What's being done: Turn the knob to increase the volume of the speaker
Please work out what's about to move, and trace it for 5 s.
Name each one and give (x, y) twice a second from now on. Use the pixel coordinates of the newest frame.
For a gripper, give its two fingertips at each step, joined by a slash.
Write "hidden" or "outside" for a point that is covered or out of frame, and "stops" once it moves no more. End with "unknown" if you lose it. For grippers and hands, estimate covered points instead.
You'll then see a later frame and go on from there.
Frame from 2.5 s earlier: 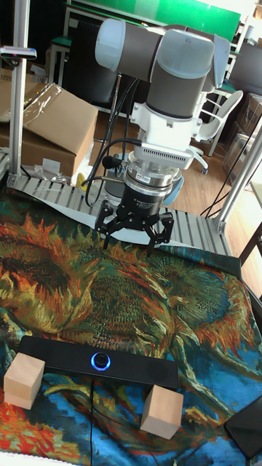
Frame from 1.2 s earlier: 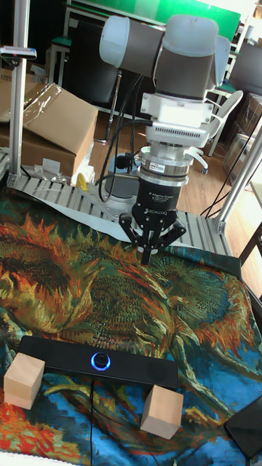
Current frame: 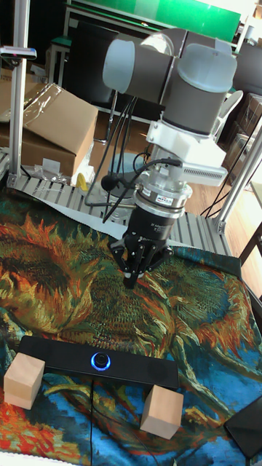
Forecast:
black two-finger gripper: (128, 288)/(131, 288) (137, 294)/(140, 294) (146, 300)/(149, 301) (139, 300)/(142, 300) (130, 300)/(136, 301) (119, 305)/(132, 305) (111, 317)/(128, 316) (104, 328)/(125, 326) (100, 337)/(121, 335) (98, 341)/(119, 338) (97, 340)/(118, 337)

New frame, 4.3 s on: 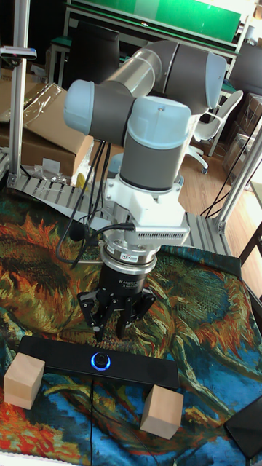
black two-finger gripper: (99, 341)/(120, 339) (98, 341)/(119, 338) (97, 339)/(117, 336) (95, 335)/(115, 333) (95, 334)/(116, 333) (98, 341)/(119, 340) (95, 351)/(116, 350) (92, 361)/(114, 360) (91, 363)/(113, 362) stops

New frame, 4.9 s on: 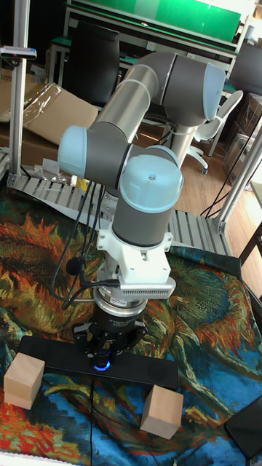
black two-finger gripper: (91, 365)/(112, 363) (93, 366)/(112, 362) (93, 369)/(109, 361) (94, 369)/(107, 360) (94, 369)/(106, 358) (94, 366)/(105, 355) (94, 362)/(104, 350) (95, 364)/(104, 353) (95, 367)/(103, 356) (96, 369)/(103, 358) (96, 369)/(103, 358)

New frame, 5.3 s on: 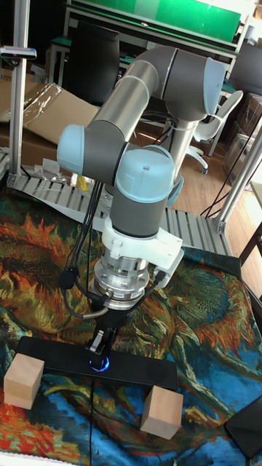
black speaker with blue-lit knob: (98, 365) (97, 365) (97, 365) (97, 365) (97, 365) (97, 365) (98, 365) (98, 365) (99, 365) (103, 366) (103, 367)
black two-finger gripper: (96, 369)/(103, 359) (96, 369)/(102, 359) (96, 369)/(103, 359) (96, 370)/(103, 359) (96, 371)/(104, 359) (96, 370)/(103, 359) (95, 370)/(103, 359) (95, 369)/(103, 359) (97, 370)/(105, 359) (99, 371)/(110, 361) (99, 372)/(112, 363)

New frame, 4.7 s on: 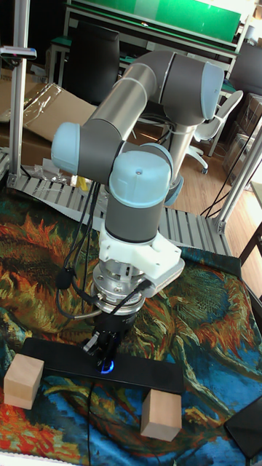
black speaker with blue-lit knob: (103, 367) (104, 368) (104, 370) (105, 371) (106, 373) (107, 375) (108, 377) stops
wooden block: (162, 415) (162, 417) (162, 420) (162, 423) (162, 425) (162, 433) (161, 441) stops
black two-finger gripper: (100, 371)/(111, 362) (99, 372)/(112, 363) (98, 373)/(113, 365) (98, 374)/(114, 367) (98, 374)/(115, 369) (99, 375)/(117, 371) (99, 375)/(118, 373) (99, 376)/(118, 373) (98, 376)/(118, 370) (98, 376)/(117, 368) (100, 378)/(116, 366)

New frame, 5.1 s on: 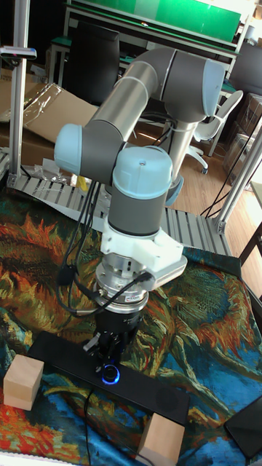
black two-finger gripper: (101, 378)/(115, 366) (104, 379)/(115, 366) (108, 381)/(114, 365) (109, 379)/(114, 364) (109, 376)/(114, 363) (108, 373)/(113, 362) (106, 374)/(111, 363) (104, 374)/(109, 362) (101, 372)/(107, 360) stops

